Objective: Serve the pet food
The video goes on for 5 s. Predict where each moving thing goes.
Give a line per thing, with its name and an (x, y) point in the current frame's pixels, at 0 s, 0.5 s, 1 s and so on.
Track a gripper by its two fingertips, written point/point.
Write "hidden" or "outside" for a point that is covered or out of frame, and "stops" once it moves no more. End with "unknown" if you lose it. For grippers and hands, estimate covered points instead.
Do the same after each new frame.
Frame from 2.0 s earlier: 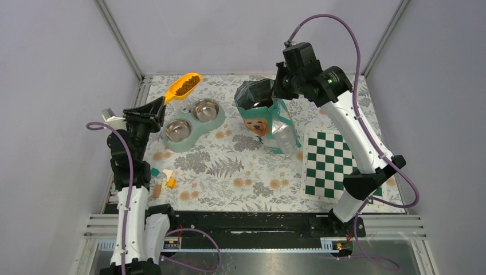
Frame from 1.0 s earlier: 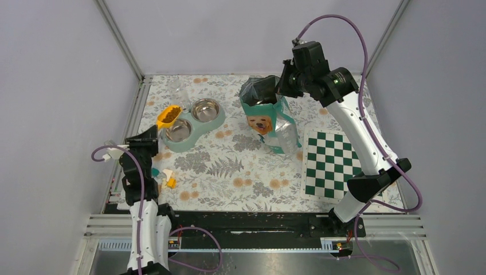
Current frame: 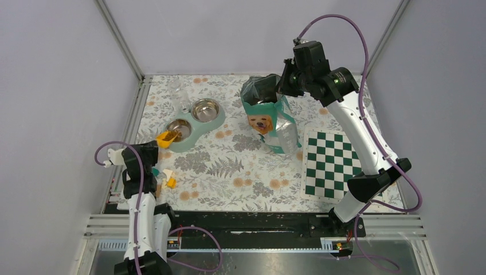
orange scoop: (166, 140) (160, 132) (162, 135) (196, 110) (228, 95) (240, 109) hidden hidden (241, 106) (237, 106) (233, 104)
teal pet food bag: (270, 115) (270, 115) (270, 115) (267, 119) (266, 121) (264, 124) (261, 127) (257, 130) (263, 124) stops
robot's left gripper: (153, 146)/(154, 142) (149, 134)/(150, 130) (150, 135)/(152, 131) (161, 108)/(164, 105) (203, 95)/(204, 95) (219, 108)/(221, 106) (228, 115)/(232, 113) (241, 116)/(243, 113) (223, 107)/(224, 104) (213, 109)/(213, 105) (209, 107)/(208, 104)
robot's right gripper: (277, 89)/(277, 89) (278, 89)/(278, 89) (278, 89)/(278, 89) (275, 91)/(275, 91) (268, 97)/(268, 97) (261, 101)/(261, 101) (244, 108)/(244, 108) (238, 110)/(238, 110) (258, 100)/(258, 100) (263, 98)/(263, 98) (264, 98)/(264, 98)

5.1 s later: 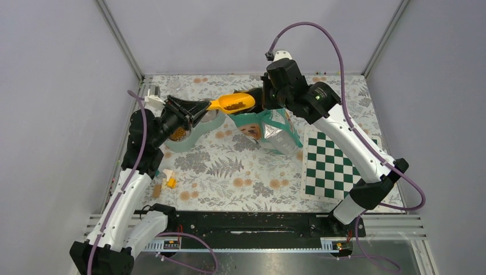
orange scoop: (232, 103) (237, 115) hidden hidden (231, 111) (228, 109) (227, 108) (227, 108) (228, 105) (229, 102) (224, 92)
teal pet food bag: (266, 122) (259, 129) (258, 131) (263, 130) (268, 127) (269, 126) stops
robot's left gripper: (210, 106)/(210, 103) (227, 120)/(230, 118) (241, 119)/(243, 117) (230, 117)/(231, 114) (209, 111)/(208, 108) (207, 109)/(207, 106) (205, 106)/(208, 106) (206, 104)/(208, 104) (208, 102)/(210, 102) (206, 104)/(207, 102) (201, 94)/(200, 92)
robot's right gripper: (262, 99)/(262, 99) (243, 111)/(243, 111) (232, 115)/(232, 115) (238, 116)/(238, 116) (250, 107)/(250, 107) (253, 106)/(253, 106) (255, 105)/(255, 105) (254, 107)/(254, 107) (254, 107)/(254, 107) (256, 105)/(256, 105) (266, 102)/(266, 102)

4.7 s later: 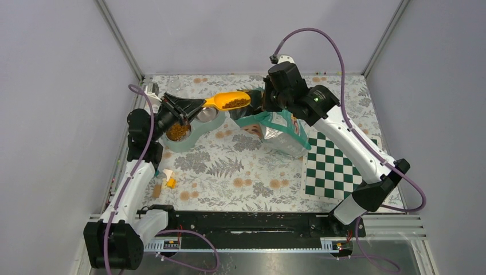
orange scoop: (229, 101) (220, 84) (196, 82) (190, 103) (189, 114) (191, 114) (193, 109) (212, 87) (231, 100) (244, 111) hidden
robot's left gripper: (205, 102)/(205, 100) (196, 89)/(193, 87) (177, 90)/(176, 87) (175, 109)/(176, 106) (178, 116)/(179, 112) (181, 110)/(184, 106) (181, 107)/(184, 104) (192, 85)/(195, 83) (207, 96)/(209, 95) (229, 107)/(232, 106) (244, 116)/(247, 114)
robot's right gripper: (262, 102)/(262, 102) (269, 101)/(269, 101) (274, 99)/(274, 99) (277, 97)/(277, 97) (277, 97)/(277, 97) (277, 97)/(277, 97) (277, 97)/(277, 97) (275, 98)/(275, 98) (274, 99)/(274, 99) (259, 108)/(259, 108) (244, 107)/(244, 107)

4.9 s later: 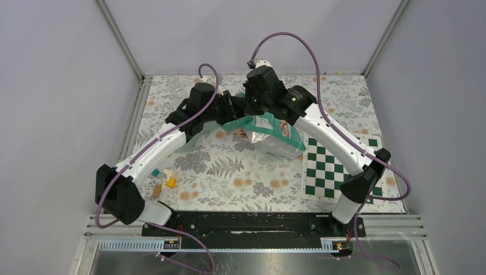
orange scoop: hidden hidden (238, 103) (232, 100) (228, 98) (234, 99) (233, 97) (232, 95) (231, 94) (229, 92) (222, 83)
robot's left gripper: (242, 116)/(246, 114) (245, 116)/(247, 114) (221, 104)/(221, 101) (206, 99)/(206, 96) (204, 97)/(204, 94) (212, 95)/(214, 94) (211, 93)/(213, 93) (211, 91)/(213, 91) (209, 91)/(212, 91) (205, 91)/(207, 89) (199, 85)/(198, 82)
robot's right gripper: (245, 107)/(245, 107) (238, 109)/(238, 109) (258, 97)/(258, 97) (258, 97)/(258, 97) (260, 97)/(260, 97) (260, 97)/(260, 97) (259, 97)/(259, 97) (259, 97)/(259, 97) (259, 97)/(259, 97) (261, 97)/(261, 97) (265, 97)/(265, 97)

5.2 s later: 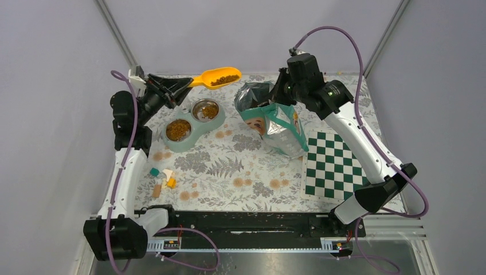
orange scoop: (217, 78) (195, 78) (192, 104) (191, 111) (195, 108) (203, 81) (230, 96) (240, 108) (243, 110) (243, 106) (241, 100)
robot's left gripper: (193, 82)/(192, 78) (175, 85)/(174, 81) (176, 108)/(177, 105) (180, 112)/(183, 109) (186, 108)/(190, 105) (186, 83)/(190, 82) (207, 96)/(210, 95) (233, 107)/(236, 105) (246, 113)/(249, 111) (249, 112)/(251, 109) (219, 101)/(220, 97)
robot's right gripper: (269, 96)/(269, 96) (275, 93)/(275, 93) (279, 91)/(279, 91) (283, 89)/(283, 89) (282, 89)/(282, 89) (275, 94)/(275, 94) (271, 98)/(271, 98) (256, 105)/(256, 105) (242, 108)/(242, 108) (244, 107)/(244, 107) (262, 97)/(262, 97)

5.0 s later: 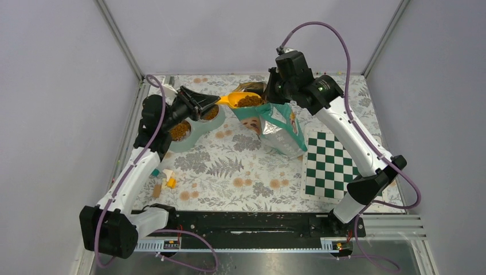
orange scoop: (241, 100) (239, 98) (236, 95) (236, 95) (237, 97) (232, 97) (228, 85) (214, 74) (187, 91) (165, 110) (161, 130)
robot's left gripper: (219, 100)/(220, 97) (210, 95)/(210, 92) (209, 90)/(211, 89) (215, 92)/(217, 92) (216, 93)/(218, 93) (209, 95)/(210, 92) (204, 87)/(203, 84) (194, 80)/(192, 77) (169, 97)/(168, 94) (148, 118)/(149, 114) (148, 136)/(150, 132)
robot's right gripper: (263, 97)/(263, 97) (267, 96)/(267, 96) (268, 95)/(268, 95) (267, 96)/(267, 96) (266, 96)/(266, 96) (266, 96)/(266, 96) (268, 97)/(268, 97) (270, 97)/(270, 97) (273, 96)/(273, 96) (275, 94)/(275, 94) (276, 93)/(276, 93)

